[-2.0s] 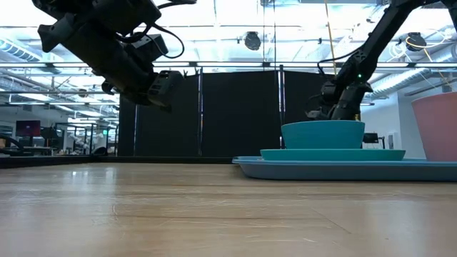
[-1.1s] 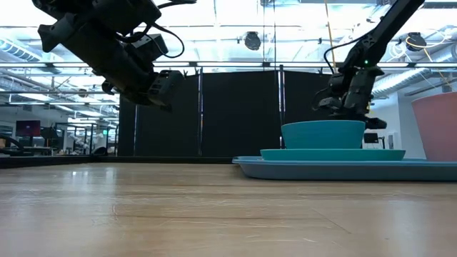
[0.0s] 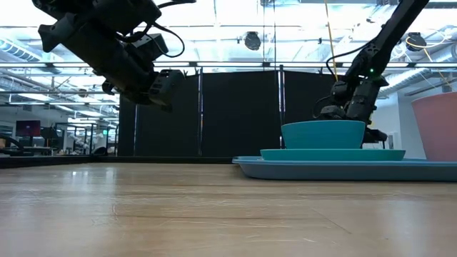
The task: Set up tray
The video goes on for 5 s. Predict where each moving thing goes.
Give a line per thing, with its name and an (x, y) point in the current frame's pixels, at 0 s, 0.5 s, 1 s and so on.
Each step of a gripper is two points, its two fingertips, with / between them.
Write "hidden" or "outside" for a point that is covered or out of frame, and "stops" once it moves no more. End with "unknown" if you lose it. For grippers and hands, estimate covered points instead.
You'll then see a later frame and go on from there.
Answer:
light grey utensil: (287, 158) (287, 158) (281, 158) (280, 158) (280, 158) (280, 158) (279, 158) (277, 158) (274, 158) (269, 158) (264, 158)
robot's right gripper: (340, 152)/(347, 156) (338, 153)/(344, 156) (336, 152)/(336, 153) (335, 152)/(335, 152) (335, 152)/(336, 153) (331, 150)/(338, 154) (332, 156)/(340, 161) (330, 154)/(336, 158) (331, 156)/(332, 156) (327, 154)/(327, 154) (331, 154)/(331, 154)

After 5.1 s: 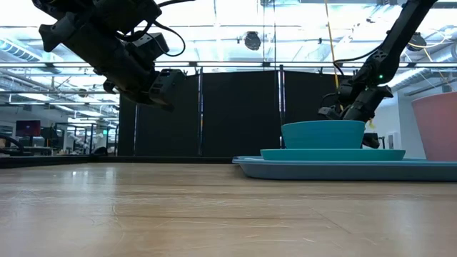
robot's left gripper: (173, 109)/(175, 109) (173, 109)/(175, 110) (173, 109)/(175, 110) (173, 109)/(176, 110) (173, 109)/(176, 110) (174, 111)/(176, 112) (196, 120)/(198, 121) (217, 114)/(218, 114) (227, 116)/(228, 115) (240, 148)/(243, 149) (240, 135)/(240, 135)
robot's right gripper: (331, 154)/(331, 154) (332, 154)/(335, 156) (322, 133)/(325, 136) (300, 124)/(302, 127) (274, 105)/(275, 107) (250, 79)/(250, 79) (265, 88)/(265, 88) (279, 101)/(279, 101) (280, 102)/(280, 102) stops

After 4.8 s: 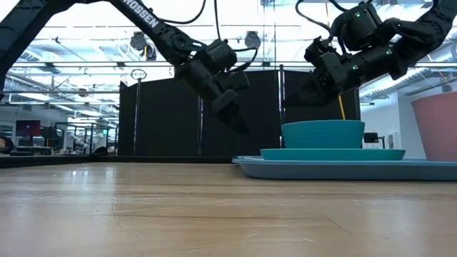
robot's left gripper: (247, 135)/(249, 135) (237, 139)/(238, 138) (242, 138)/(242, 138) (221, 146)/(221, 146) (228, 156)/(228, 156) (234, 154)/(234, 154) (233, 153)/(233, 153) (234, 155)/(234, 155) (238, 154)/(238, 154) (243, 152)/(243, 152) (255, 149)/(255, 149)

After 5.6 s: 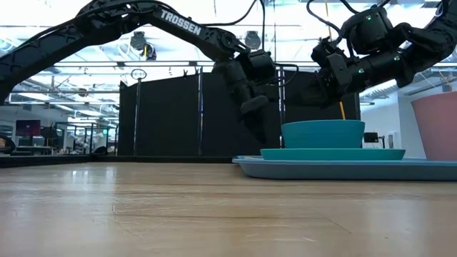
robot's left gripper: (264, 144)/(264, 144) (249, 148)/(252, 148) (247, 148)/(252, 149) (228, 152)/(228, 152) (235, 138)/(235, 138) (227, 95)/(227, 95) (217, 64)/(217, 64) (204, 70)/(204, 69) (190, 86)/(191, 85) (184, 93)/(185, 93) (183, 97)/(184, 96)
robot's right gripper: (283, 102)/(283, 102) (284, 102)/(284, 102) (283, 101)/(283, 101) (282, 96)/(282, 96) (269, 86)/(269, 86) (272, 88)/(272, 91) (271, 82)/(271, 85) (255, 95)/(256, 97) (257, 122)/(258, 124) (261, 125)/(262, 126) (266, 140)/(266, 141)

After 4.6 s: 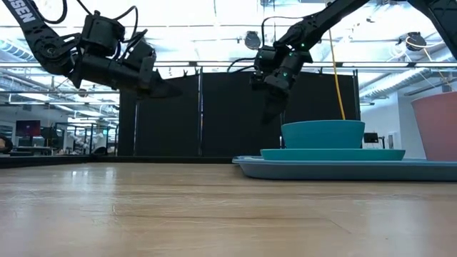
light grey utensil: (263, 158) (263, 158) (263, 158) (263, 158) (263, 158) (264, 158) (271, 158) stops
robot's left gripper: (184, 95)/(185, 94) (183, 97)/(184, 97) (183, 97)/(184, 97) (183, 99)/(184, 99) (182, 102)/(183, 101) (182, 102)/(183, 102) (182, 102)/(183, 102) (181, 105)/(182, 104) (181, 105)/(182, 104) (182, 106)/(182, 105) (178, 112)/(179, 112)
robot's right gripper: (262, 125)/(263, 127) (264, 142)/(264, 143) (248, 150)/(248, 150) (249, 161)/(248, 161) (235, 153)/(234, 152) (244, 160)/(244, 159) (258, 164)/(258, 163) (262, 161)/(261, 161) (252, 134)/(252, 134) (247, 131)/(247, 131) (251, 92)/(251, 92)

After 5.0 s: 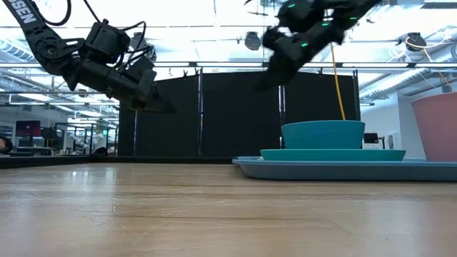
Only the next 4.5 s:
robot's left gripper: (178, 112)/(179, 112) (183, 68)/(183, 67) (153, 42)/(152, 40) (133, 36)/(132, 34) (133, 47)/(131, 45) stops
robot's right gripper: (251, 92)/(251, 92) (296, 45)/(296, 45) (331, 32)/(331, 32) (343, 55)/(343, 55) (345, 59)/(345, 59) stops

